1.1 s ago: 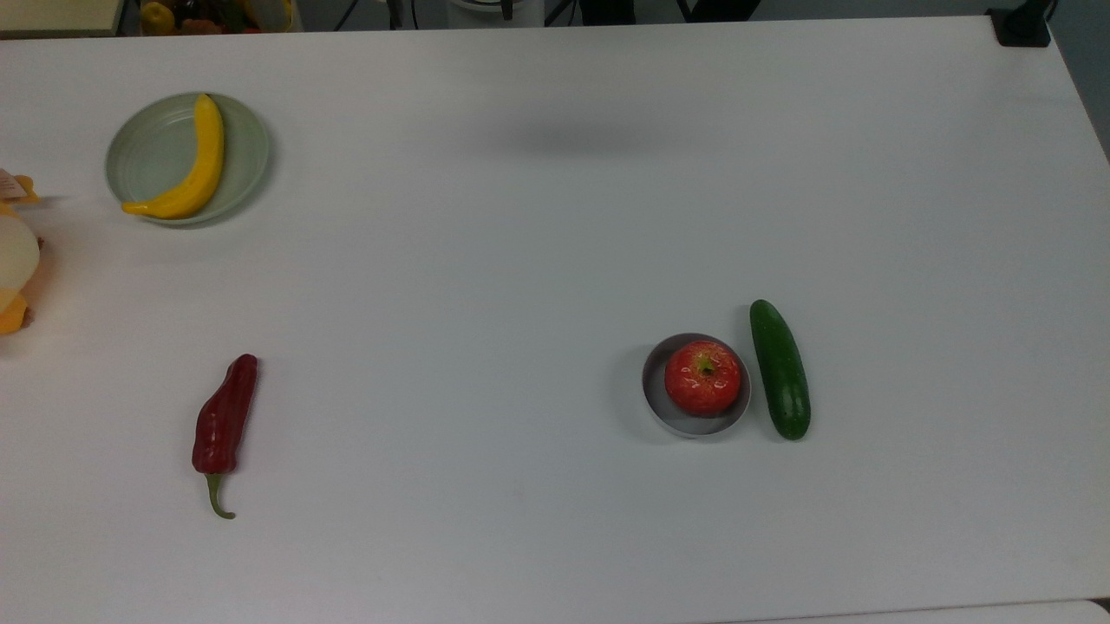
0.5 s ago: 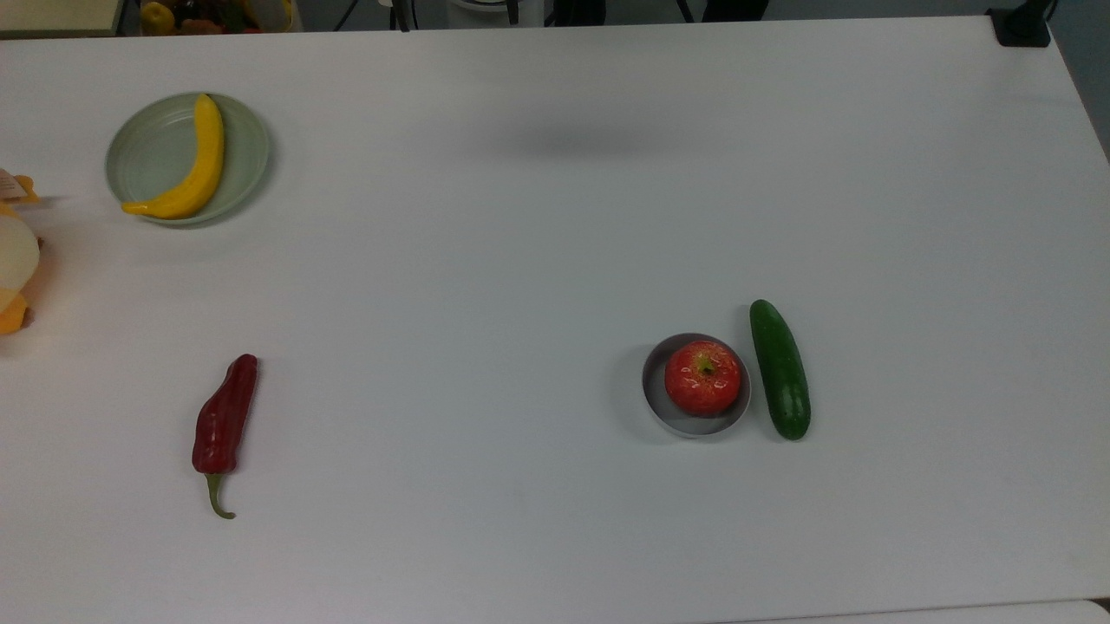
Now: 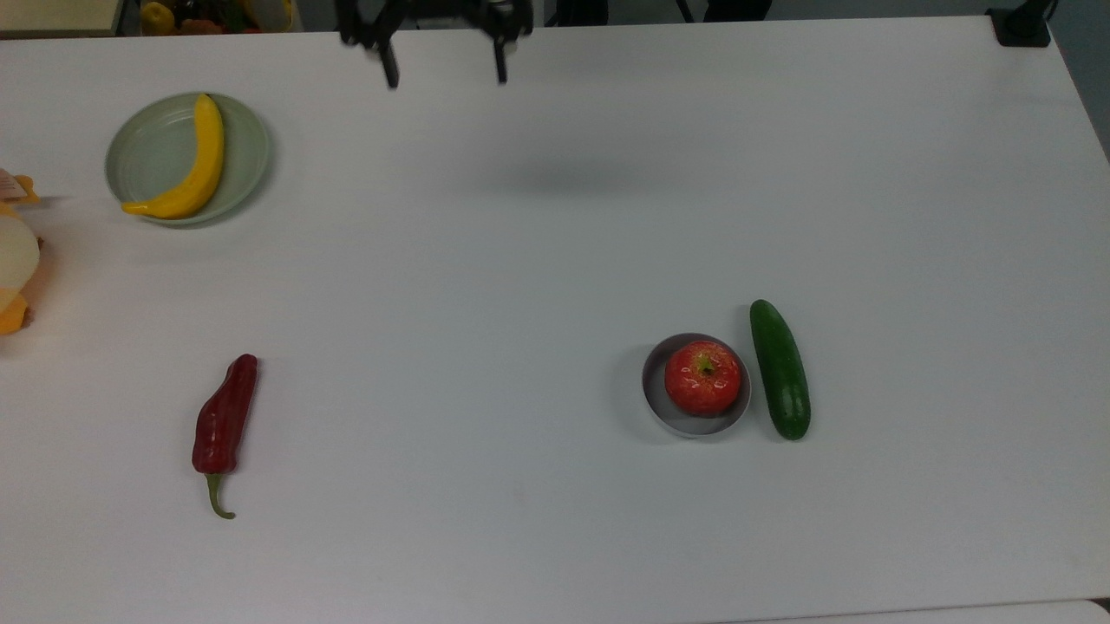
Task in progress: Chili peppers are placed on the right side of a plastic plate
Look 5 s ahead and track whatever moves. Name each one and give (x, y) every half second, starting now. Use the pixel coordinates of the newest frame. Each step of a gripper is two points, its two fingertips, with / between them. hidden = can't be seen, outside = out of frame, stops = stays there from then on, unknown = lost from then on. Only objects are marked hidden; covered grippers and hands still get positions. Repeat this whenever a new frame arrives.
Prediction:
red chili pepper: (224, 426) (224, 426) (224, 426) (224, 426) (224, 426) (220, 428) (205, 421) (188, 372) (198, 279) (142, 158) (78, 87)
gripper: (395, 86)/(494, 82) (282, 219)/(379, 228) (211, 333)/(301, 350) (169, 365)/(252, 383) (166, 393)/(245, 413) (179, 412)/(241, 428) (194, 421)/(227, 429) (171, 379)/(205, 387) (180, 280)/(217, 285) (130, 150)/(170, 150) (54, 80)/(90, 78)

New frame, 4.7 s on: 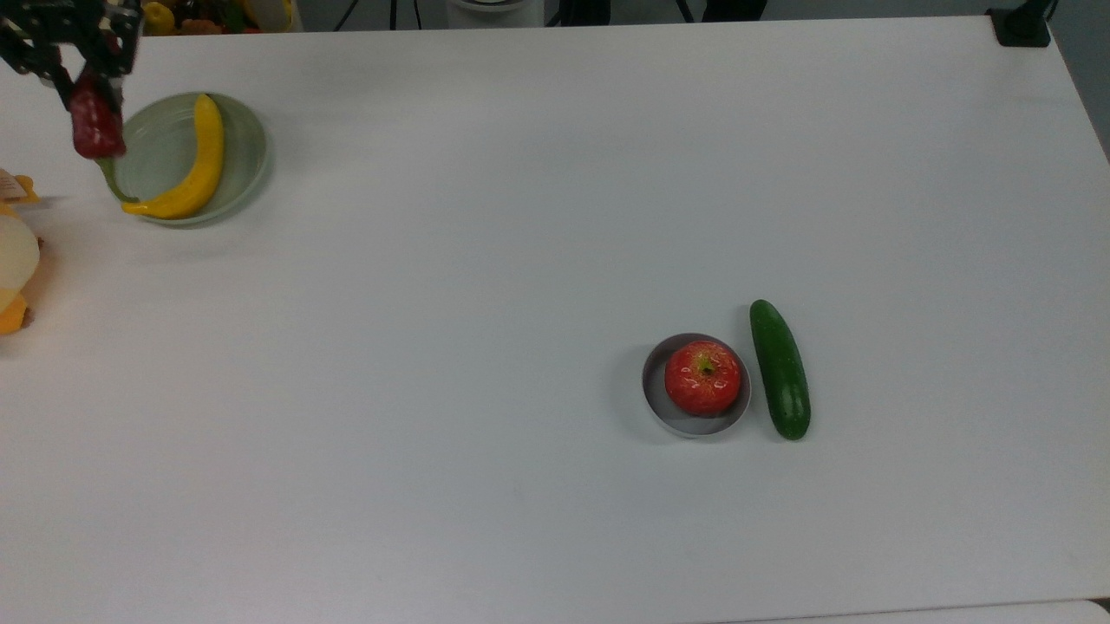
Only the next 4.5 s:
red chili pepper: (97, 111) (63, 71) (47, 93) (53, 130) (77, 154) (85, 158) stops
gripper: (79, 107)/(117, 107) (47, 66)/(81, 63) (26, 77)/(57, 75) (36, 130)/(66, 129) (55, 153)/(89, 152) (25, 147)/(99, 144) (0, 116)/(82, 113) (21, 26)/(108, 14) outside outside

